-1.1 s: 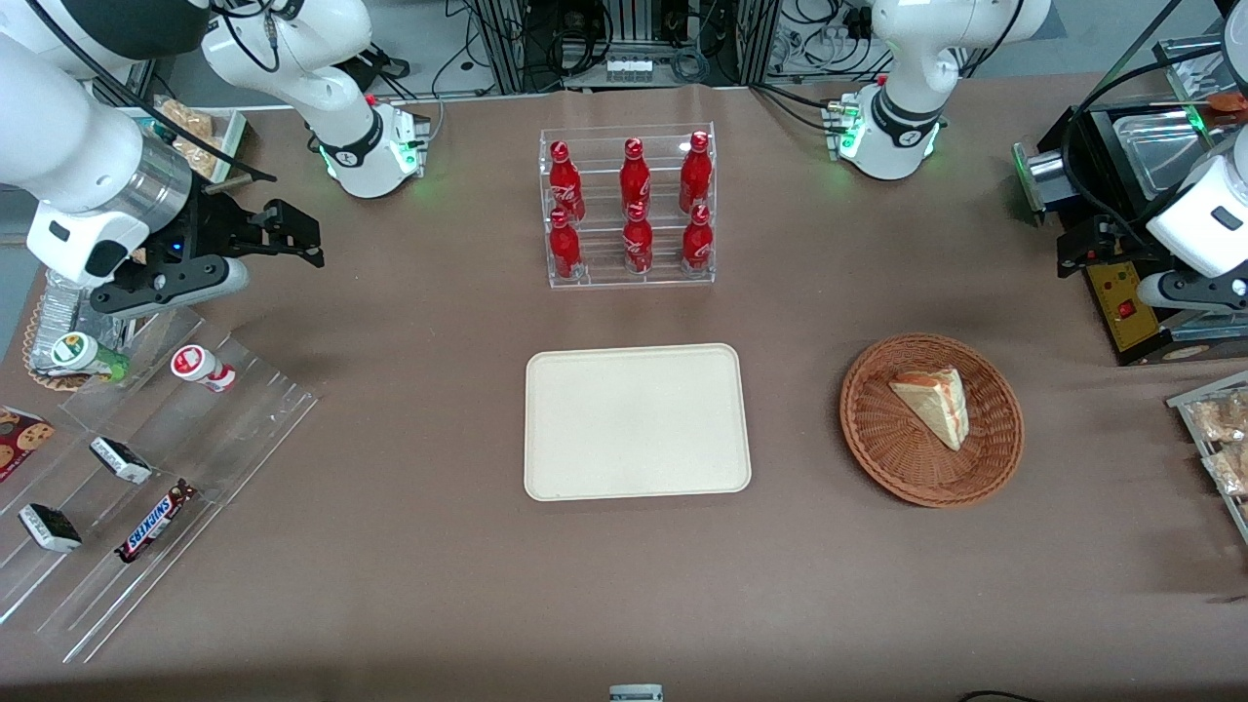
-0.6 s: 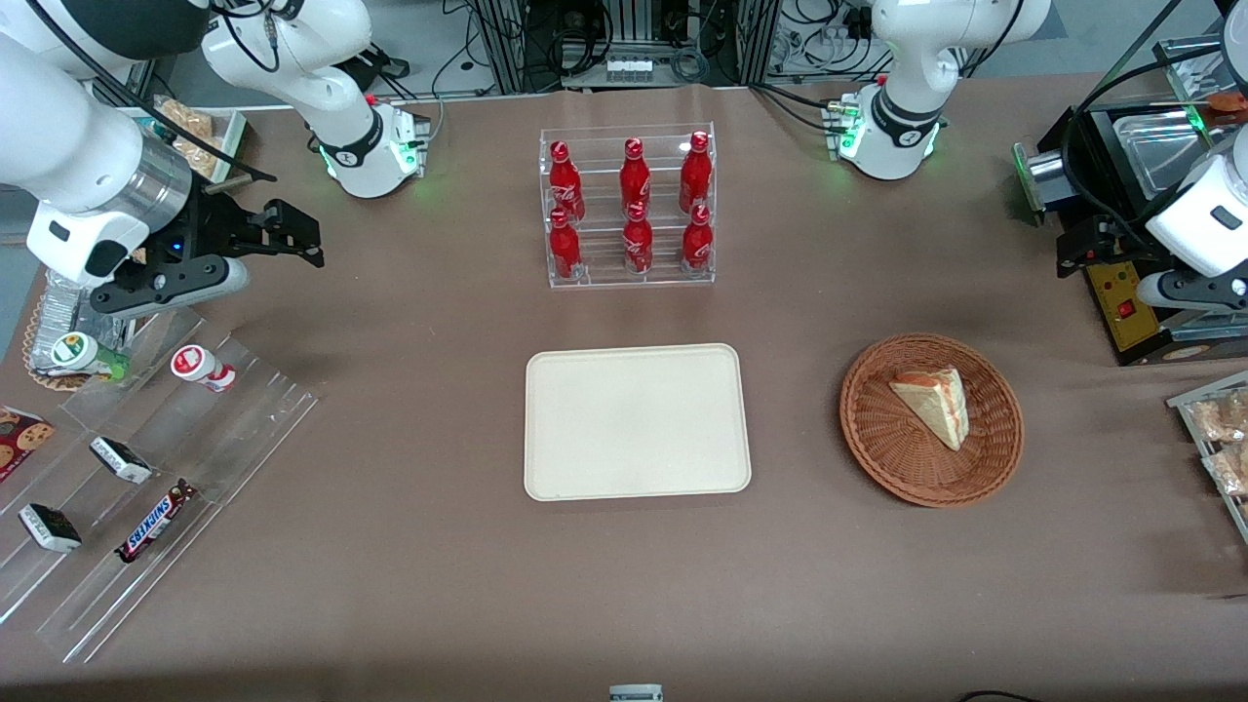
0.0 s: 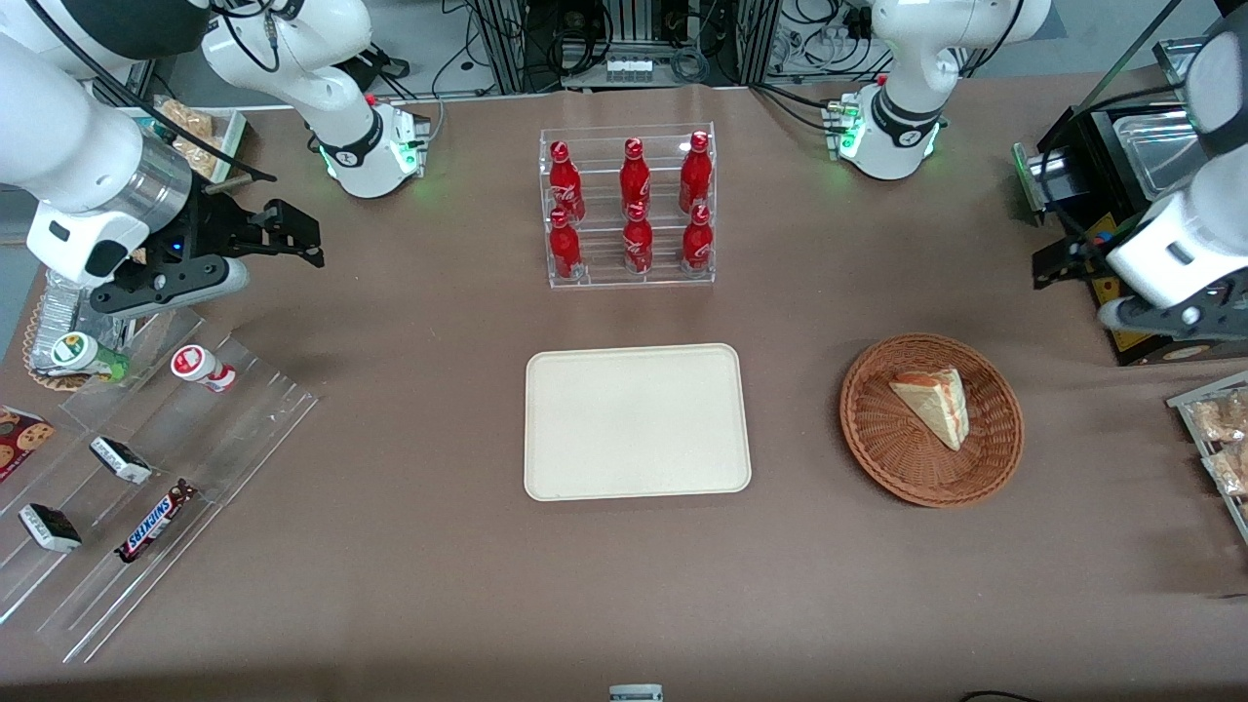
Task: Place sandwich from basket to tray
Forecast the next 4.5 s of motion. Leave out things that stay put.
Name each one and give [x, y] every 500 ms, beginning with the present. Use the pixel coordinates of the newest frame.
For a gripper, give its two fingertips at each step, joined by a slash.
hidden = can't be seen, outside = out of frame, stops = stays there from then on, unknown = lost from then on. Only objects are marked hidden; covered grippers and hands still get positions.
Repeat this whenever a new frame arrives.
triangular sandwich: [936, 404] [936, 404] [936, 404] [936, 404] [890, 419] [759, 438] [656, 433] [634, 425] stops
right gripper: [1035, 285]/[1037, 257] [1000, 336]/[1009, 311] [965, 387]/[980, 365] [943, 408]/[962, 389] [887, 416]/[909, 400] [749, 436]/[774, 428] [644, 433]/[670, 429] [645, 418]/[669, 411] [688, 409]/[707, 397] [731, 400]/[746, 382]

